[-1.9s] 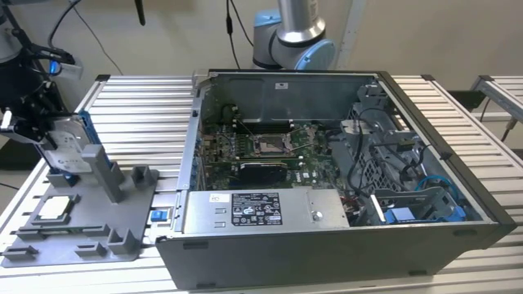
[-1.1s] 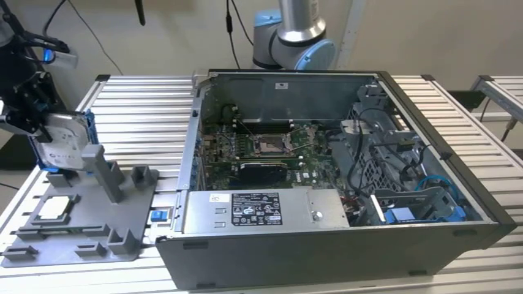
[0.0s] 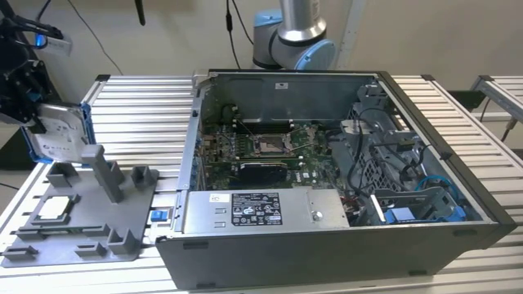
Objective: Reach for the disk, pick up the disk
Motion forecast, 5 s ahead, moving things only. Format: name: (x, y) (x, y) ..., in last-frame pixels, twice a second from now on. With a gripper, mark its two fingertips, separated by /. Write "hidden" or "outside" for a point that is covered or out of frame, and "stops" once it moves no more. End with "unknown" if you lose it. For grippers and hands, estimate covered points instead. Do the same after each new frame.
hard disk in blue caddy: (59, 134) (55, 129) (52, 125) (51, 123) (52, 122) (54, 119) (60, 116) (59, 108) (54, 97) (52, 90) (50, 82)
gripper: (49, 137)/(49, 137) (44, 131)/(44, 131) (40, 127)/(40, 127) (40, 126)/(40, 126) (38, 124)/(38, 124) (44, 123)/(44, 123) (50, 121)/(50, 121) (48, 115)/(48, 115) (41, 104)/(41, 104) (39, 98)/(39, 98) (38, 93)/(38, 93)

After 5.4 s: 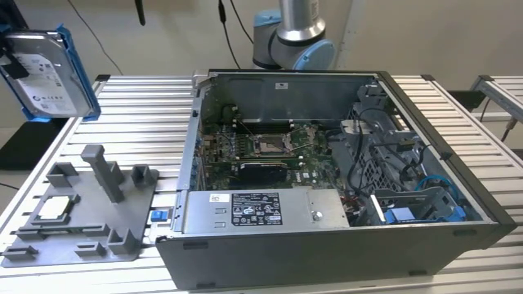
hard disk in blue caddy: (49, 76) (41, 61) (34, 48) (27, 36) (22, 26) (25, 25) (27, 24) (29, 24) (31, 23) (41, 23) (53, 23)
gripper: (32, 83)/(32, 83) (24, 70)/(24, 70) (14, 55)/(14, 55) (4, 40)/(4, 40) outside outside outside outside (5, 26)/(5, 26) (17, 25)/(17, 25) (28, 25)/(28, 25)

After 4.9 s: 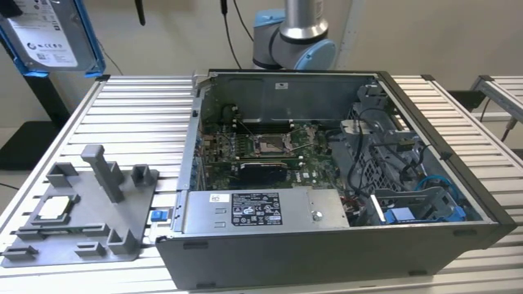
hard disk in blue caddy: (51, 23) (60, 23) (71, 23) (81, 23) (92, 23) (103, 23) (112, 23) (122, 22) (132, 22) (142, 22) (152, 22)
gripper: (26, 25)/(26, 25) (37, 25)/(37, 25) (49, 25)/(49, 25) (62, 25)/(62, 25) (73, 25)/(73, 25) (84, 25)/(84, 25) (95, 24)/(95, 24) (105, 24)/(105, 24) (115, 24)/(115, 24) (127, 24)/(127, 24) (138, 24)/(138, 24)

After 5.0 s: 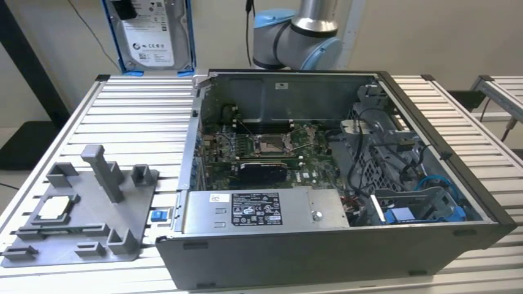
hard disk in blue caddy: (152, 22) (163, 22) (174, 22) (185, 22) (195, 22) (206, 22) (218, 22) (230, 21) (239, 21) (252, 21) (262, 21)
gripper: (138, 24)/(138, 24) (148, 24)/(148, 24) (158, 24)/(158, 24) (170, 23)/(170, 23) (181, 23)/(181, 23) (192, 23)/(192, 23) (203, 23)/(203, 23) (216, 23)/(216, 23) (227, 23)/(227, 23) (238, 23)/(238, 23) (248, 22)/(248, 22)

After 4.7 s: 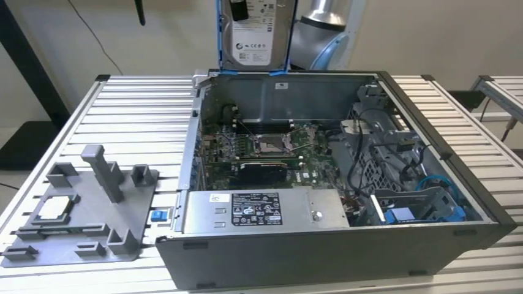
hard disk in blue caddy: (257, 21) (266, 21) (276, 21) (287, 21) (298, 21) (309, 21) (320, 21) (330, 21) (341, 21) (351, 21) (361, 21)
gripper: (242, 23)/(242, 23) (252, 22)/(252, 22) (262, 22)/(262, 22) (271, 22)/(271, 22) (282, 22)/(282, 22) (294, 22)/(294, 22) (305, 22)/(305, 22) (317, 22)/(317, 22) (328, 21)/(328, 21) (338, 21)/(338, 21) (348, 21)/(348, 21)

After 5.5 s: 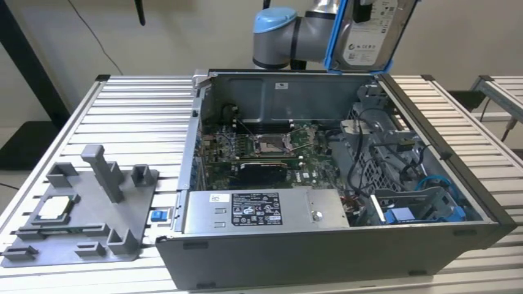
hard disk in blue caddy: (370, 21) (377, 21) (383, 21) (390, 21) (394, 21) (394, 21) (394, 21) (395, 22) (399, 25) (403, 27) (406, 31)
gripper: (357, 21)/(357, 21) (366, 21)/(366, 21) (374, 21)/(374, 21) (380, 21)/(380, 21) (381, 21)/(381, 21) (381, 21)/(381, 21) (381, 21)/(381, 21) (382, 21)/(382, 21) (384, 23)/(384, 23) (387, 26)/(387, 26) (391, 29)/(391, 29)

